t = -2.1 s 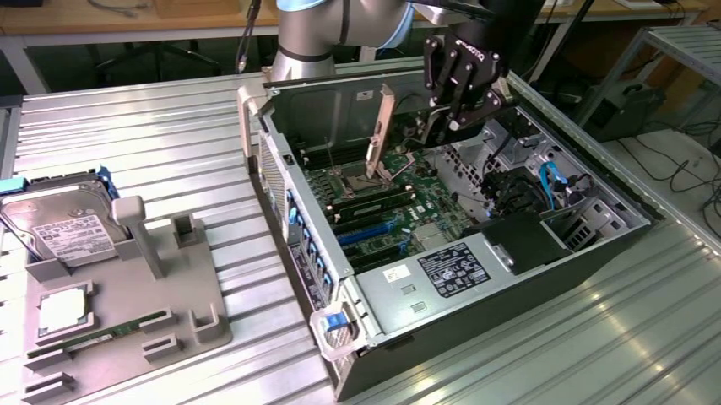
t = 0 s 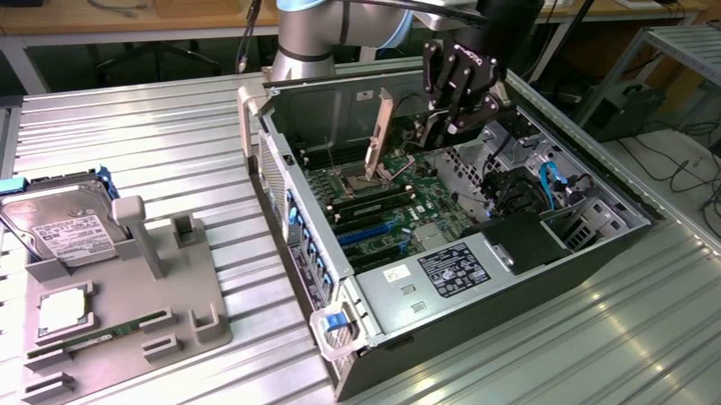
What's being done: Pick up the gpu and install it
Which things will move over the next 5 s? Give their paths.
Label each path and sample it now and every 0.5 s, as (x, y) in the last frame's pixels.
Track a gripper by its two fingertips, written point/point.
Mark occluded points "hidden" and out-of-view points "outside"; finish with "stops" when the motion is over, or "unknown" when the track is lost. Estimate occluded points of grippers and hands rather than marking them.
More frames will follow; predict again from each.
graphics card with metal bracket: (421, 132) (421, 133) (420, 134) (419, 135) (419, 137) (418, 138) (417, 140) stops

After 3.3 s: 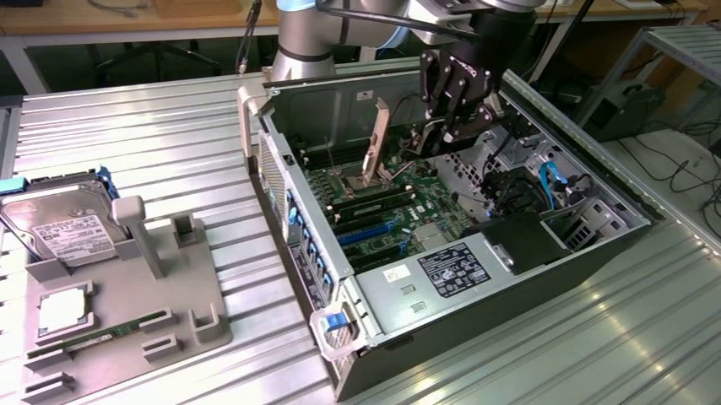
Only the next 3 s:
graphics card with metal bracket: (417, 141) (416, 142) (416, 143) (416, 144) (415, 146) (412, 150) (409, 154)
gripper: (430, 141)/(438, 150) (430, 142)/(438, 151) (430, 143)/(437, 152) (429, 144)/(437, 153) (429, 145)/(436, 155) (426, 148)/(434, 157) (424, 155)/(431, 164)

